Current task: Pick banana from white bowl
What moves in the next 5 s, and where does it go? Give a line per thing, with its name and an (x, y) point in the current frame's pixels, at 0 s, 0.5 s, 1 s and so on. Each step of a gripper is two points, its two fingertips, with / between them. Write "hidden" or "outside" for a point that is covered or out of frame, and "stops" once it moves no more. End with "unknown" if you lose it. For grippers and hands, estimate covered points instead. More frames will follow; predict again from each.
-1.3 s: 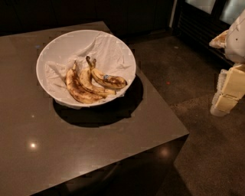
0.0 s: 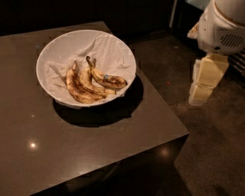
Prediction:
robot gripper: (196, 105)/(194, 100) (177, 96)/(176, 92) (158, 88)/(158, 83) (140, 80)/(141, 75) (127, 75)/(129, 70) (118, 74)/(120, 68) (111, 73)/(113, 67) (108, 77)/(110, 69) (105, 81)/(108, 71) (105, 83)/(108, 71) (106, 83)/(111, 70)

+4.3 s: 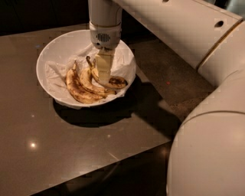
banana with blue sticker: (106, 78) (106, 78) (106, 78) (106, 78) (106, 78) (107, 78) (107, 78) (107, 78) (108, 77) (110, 74) (113, 68)
robot gripper: (104, 82)/(108, 72) (106, 83)/(110, 70) (106, 84)/(111, 70) (106, 84)/(112, 70) (106, 86)/(112, 71) (106, 87)/(112, 73) (106, 87)/(112, 75) (108, 86)/(112, 75) (109, 85)/(113, 76) (113, 81)/(117, 72) (118, 75)/(122, 66)

